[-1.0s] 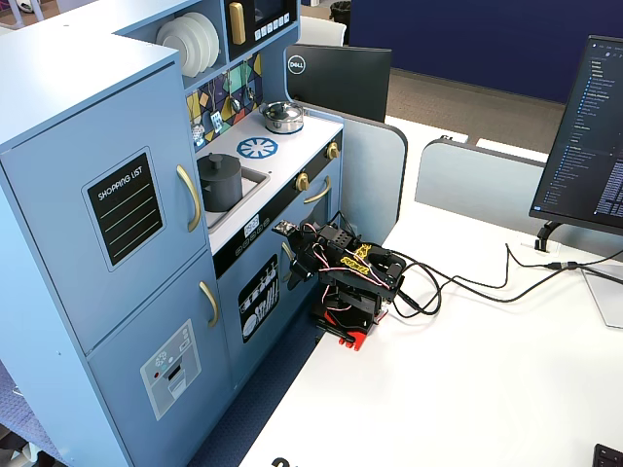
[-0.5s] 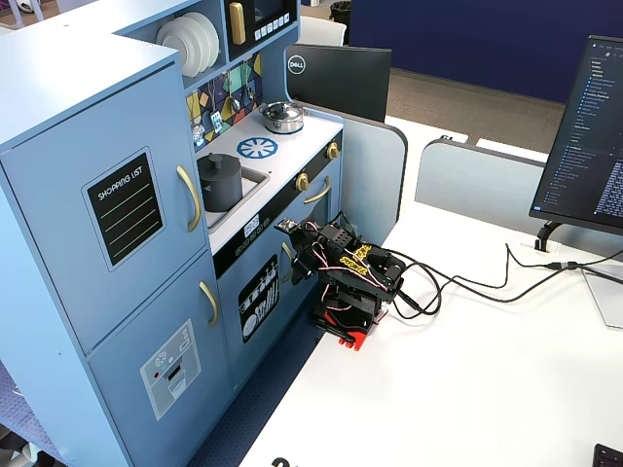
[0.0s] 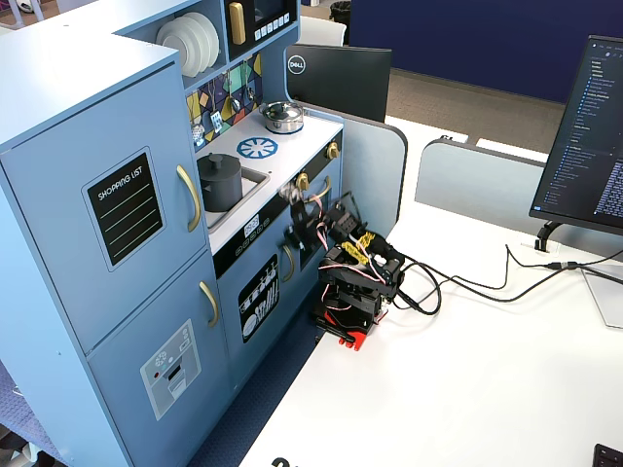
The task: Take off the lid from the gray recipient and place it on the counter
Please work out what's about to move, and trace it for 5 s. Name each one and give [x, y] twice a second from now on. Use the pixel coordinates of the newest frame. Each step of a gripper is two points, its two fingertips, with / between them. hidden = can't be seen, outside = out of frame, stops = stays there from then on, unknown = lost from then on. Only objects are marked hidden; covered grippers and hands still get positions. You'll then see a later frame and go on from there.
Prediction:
gray pot lid: [218, 165] [218, 165] [218, 165] [218, 165] [218, 163] [219, 151] [261, 137] [285, 139] [279, 153] stops
black robot gripper: [278, 244]/[284, 234] [246, 182]/[258, 173] [223, 173]/[240, 161] [208, 170]/[222, 159] [203, 167]/[212, 160] [208, 151]/[213, 146] [249, 133]/[253, 129] [273, 134]/[278, 131] [269, 150]/[275, 147] [270, 146]/[284, 144] [270, 174]/[281, 170]

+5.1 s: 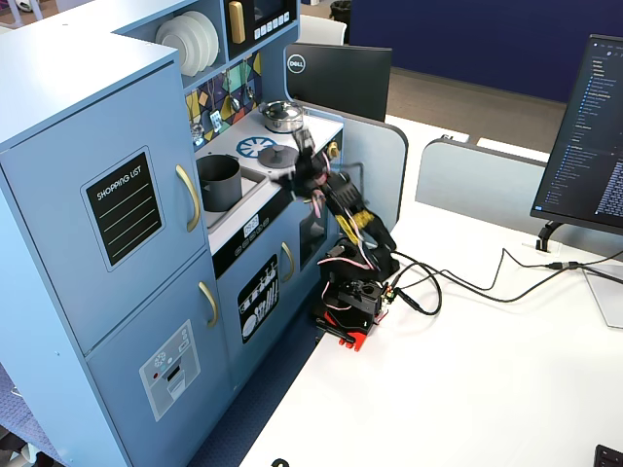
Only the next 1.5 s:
black robot gripper: [270, 181]/[279, 177] [277, 219]/[283, 214] [285, 257]/[286, 251] [291, 287]/[289, 280]

